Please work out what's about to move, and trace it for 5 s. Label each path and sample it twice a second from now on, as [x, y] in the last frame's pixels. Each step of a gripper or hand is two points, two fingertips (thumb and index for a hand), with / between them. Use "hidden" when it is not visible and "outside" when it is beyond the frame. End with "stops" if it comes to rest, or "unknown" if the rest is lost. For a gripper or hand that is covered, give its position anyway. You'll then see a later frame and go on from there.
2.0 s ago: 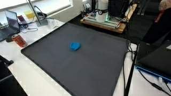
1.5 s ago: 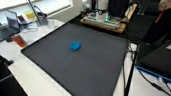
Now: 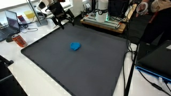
gripper: [64, 29]/[73, 26] [67, 35]/[75, 32] [66, 36]/[75, 32] [63, 39]/[70, 36] [62, 41]/[69, 40] [64, 42]/[71, 44] [66, 43]/[72, 49] [70, 41]/[76, 49] [72, 43]/[78, 51] [72, 42]/[78, 52] [72, 41]/[77, 50]

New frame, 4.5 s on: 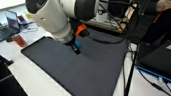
gripper: [72, 43]/[78, 52] [72, 41]/[77, 50] [77, 38]/[82, 47] [80, 34]/[85, 42] [81, 31]/[87, 38] [79, 29]/[87, 33] [80, 27]/[89, 28] [77, 23]/[86, 22] [75, 20]/[85, 17] [71, 20]/[80, 15] [65, 22]/[74, 17]

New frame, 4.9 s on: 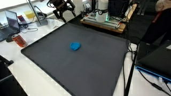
gripper: [66, 22]/[75, 17] [63, 25]/[72, 21] [64, 27]/[72, 23] [64, 34]/[72, 33] [65, 38]/[72, 38] [65, 42]/[73, 42] [67, 44]/[74, 45] [69, 45]/[75, 46] [72, 46]/[74, 46] [72, 46]/[73, 46] [72, 46]/[73, 46]

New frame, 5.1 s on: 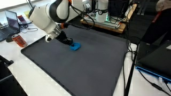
gripper: [72, 46]/[73, 46] [68, 44]/[73, 45] [67, 42]/[73, 46] [71, 39]/[74, 46] [75, 36]/[77, 44] [77, 34]/[79, 43] [79, 35]/[80, 44] [79, 36]/[79, 44] [77, 34]/[77, 42] [76, 35]/[77, 42] [73, 35]/[76, 42]

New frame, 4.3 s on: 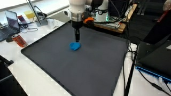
human hand: outside outside outside outside outside outside outside outside [152, 2]/[148, 4] [152, 3]/[147, 6] [151, 5]/[146, 9]
gripper: [76, 34]/[77, 42] [74, 35]/[76, 42] [72, 35]/[75, 41] [71, 36]/[76, 40] [70, 35]/[76, 37] [68, 33]/[76, 34] [66, 33]/[73, 32] [62, 36]/[69, 33] [61, 39]/[67, 36] [61, 43]/[66, 39] [63, 45]/[68, 41]

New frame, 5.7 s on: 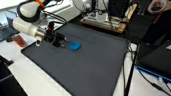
human hand: [156, 6]/[150, 12] [162, 5]/[157, 10] [165, 1]/[161, 3] outside outside outside outside outside outside outside outside
gripper: [65, 47]/[69, 42] [65, 47]/[70, 42] [65, 48]/[70, 45] [61, 48]/[67, 47] [60, 46]/[66, 48] [60, 45]/[66, 48] [61, 42]/[67, 46] [66, 38]/[71, 43] [70, 37]/[76, 42] [70, 38]/[76, 42] [73, 41]/[77, 47]

